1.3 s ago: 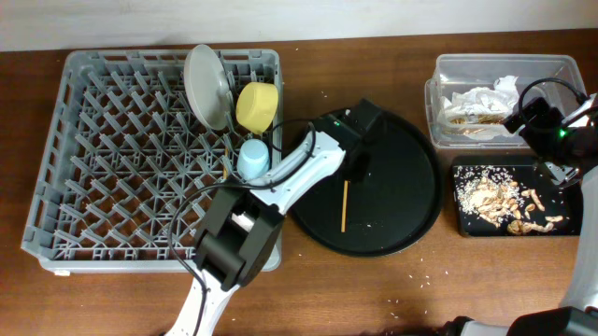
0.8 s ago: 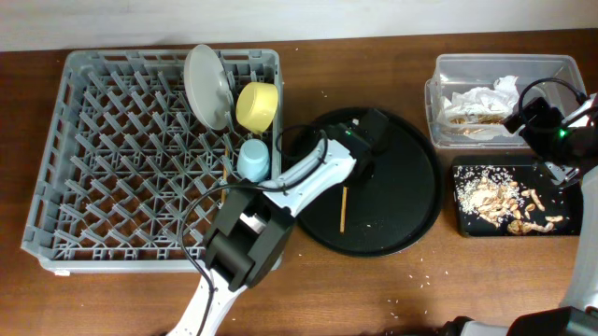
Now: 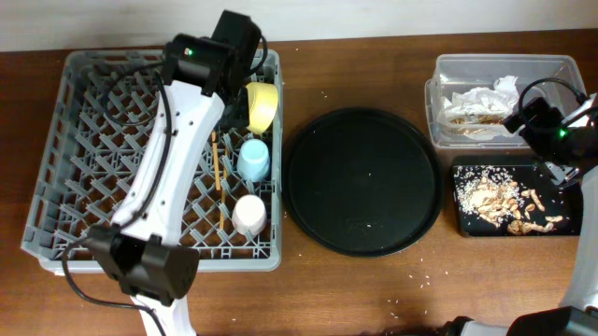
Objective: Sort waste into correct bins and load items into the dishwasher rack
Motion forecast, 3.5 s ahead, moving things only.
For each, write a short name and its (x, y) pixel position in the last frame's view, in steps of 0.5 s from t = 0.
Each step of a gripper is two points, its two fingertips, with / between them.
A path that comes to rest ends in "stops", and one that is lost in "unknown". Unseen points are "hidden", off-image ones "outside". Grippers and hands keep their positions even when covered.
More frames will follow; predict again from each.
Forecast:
wooden chopstick: (214, 141) (210, 181) stops
robot's left gripper: (215, 121)/(215, 121) (205, 152)/(222, 153) (185, 102)/(244, 100) (186, 103)/(245, 101) (186, 102)/(245, 100) (186, 102)/(245, 100) (130, 130)/(186, 116) (129, 219)/(180, 208)
robot's right gripper: (506, 120)/(536, 158) (506, 120)/(536, 158) (506, 120)/(536, 158) (431, 146)/(476, 157) (428, 199)/(470, 205) stops

